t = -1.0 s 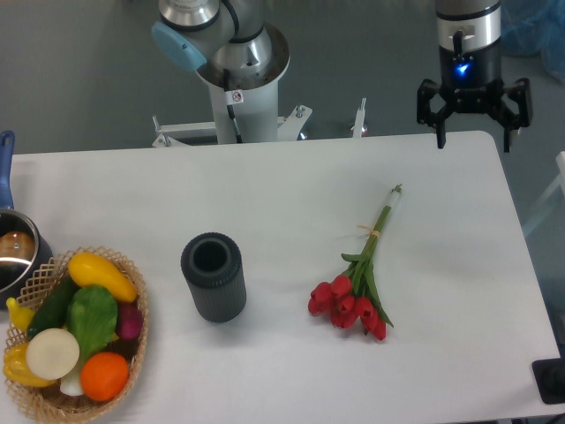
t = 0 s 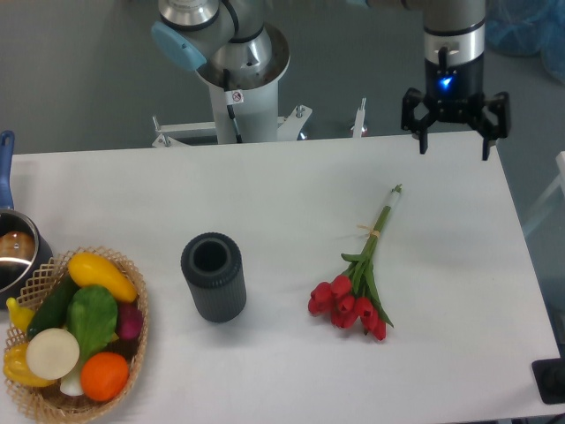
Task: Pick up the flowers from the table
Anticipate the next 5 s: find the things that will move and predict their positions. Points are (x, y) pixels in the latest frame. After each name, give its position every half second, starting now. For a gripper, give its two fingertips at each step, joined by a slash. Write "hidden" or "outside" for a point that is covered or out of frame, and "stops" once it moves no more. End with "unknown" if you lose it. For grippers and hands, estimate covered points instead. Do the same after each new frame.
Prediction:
bouquet of red tulips: (358, 278) (358, 278) (358, 278) (358, 278) (358, 278) (358, 278) (358, 278) (358, 278) (356, 278) (358, 281) (364, 290)
gripper: (481, 157)/(424, 151) (457, 170)/(405, 160) (438, 195)/(392, 178) (420, 223)/(377, 204) (401, 242)/(360, 221) (386, 254)/(347, 232) (386, 257)/(347, 236) (378, 257)/(350, 243) (371, 255)/(355, 246) (370, 254)/(358, 248) (384, 261)/(371, 255)

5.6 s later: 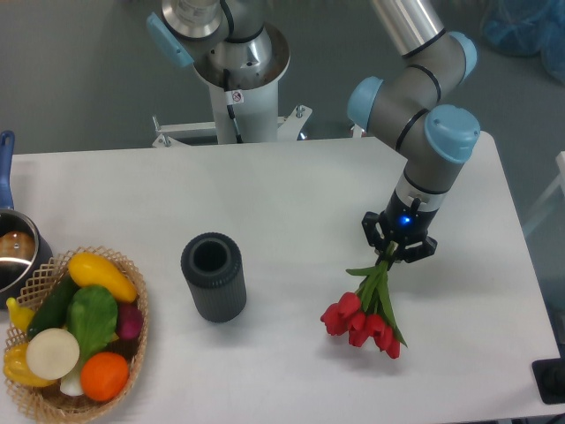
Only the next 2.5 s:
bouquet of red tulips: (372, 300) (383, 307) (395, 313) (425, 299) (468, 262) (485, 245)
gripper: (389, 267)/(379, 262) (394, 268)/(383, 264) (406, 281)/(394, 277) (431, 273)/(418, 268) (465, 244)/(450, 239) (476, 233)/(461, 228)

